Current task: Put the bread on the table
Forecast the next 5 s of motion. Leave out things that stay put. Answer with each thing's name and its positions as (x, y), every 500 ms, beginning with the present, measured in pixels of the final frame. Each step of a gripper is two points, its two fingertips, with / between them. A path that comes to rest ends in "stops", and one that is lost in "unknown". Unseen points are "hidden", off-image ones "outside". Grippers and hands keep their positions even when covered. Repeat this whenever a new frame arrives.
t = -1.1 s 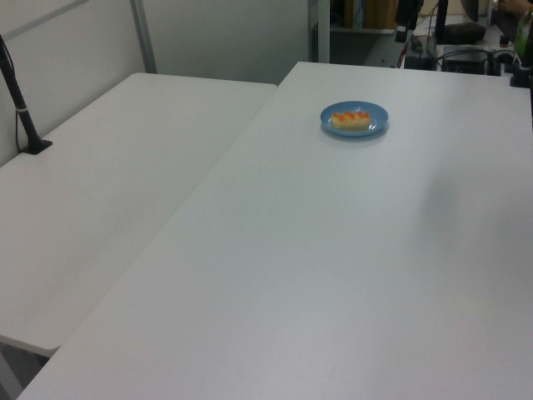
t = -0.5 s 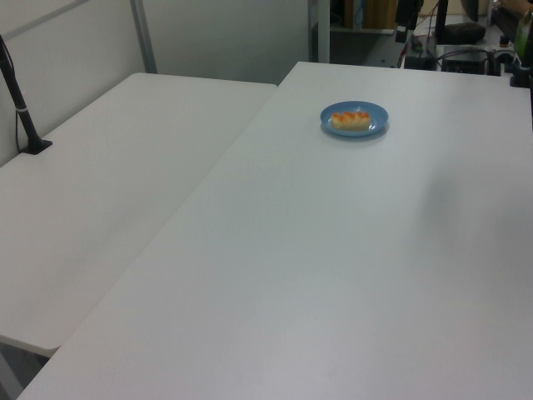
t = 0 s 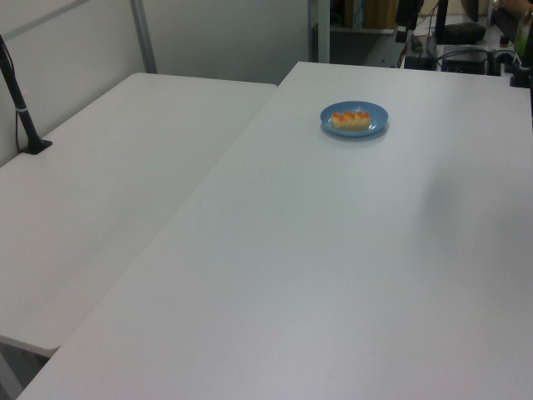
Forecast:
small golden bread loaf: (351, 121) (351, 121) (351, 121) (351, 121) (351, 121) (351, 120) (350, 119) (355, 111) (402, 82) (446, 88) (448, 97)
gripper: (410, 31)/(401, 43) (408, 34)/(402, 47) (403, 34)/(397, 48) (385, 58)/(380, 73) (375, 79)/(370, 95) (367, 97)/(361, 114) (360, 113)/(356, 127) (361, 112)/(359, 118) (410, 77)/(409, 82) (456, 82)/(456, 88) (457, 96)/(455, 103)

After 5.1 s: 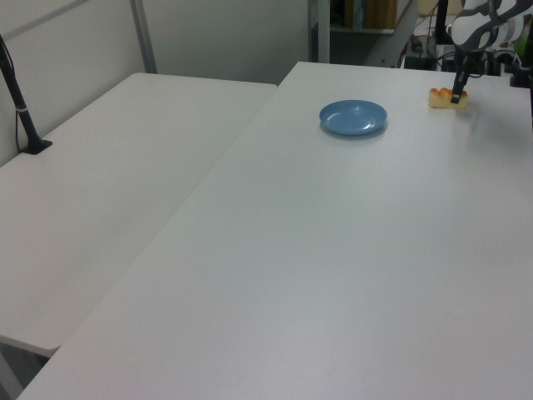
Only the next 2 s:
gripper: (458, 94)/(454, 103) (462, 79)/(454, 93) (471, 41)/(454, 48) (428, 40)/(405, 47) (413, 38)/(402, 51)

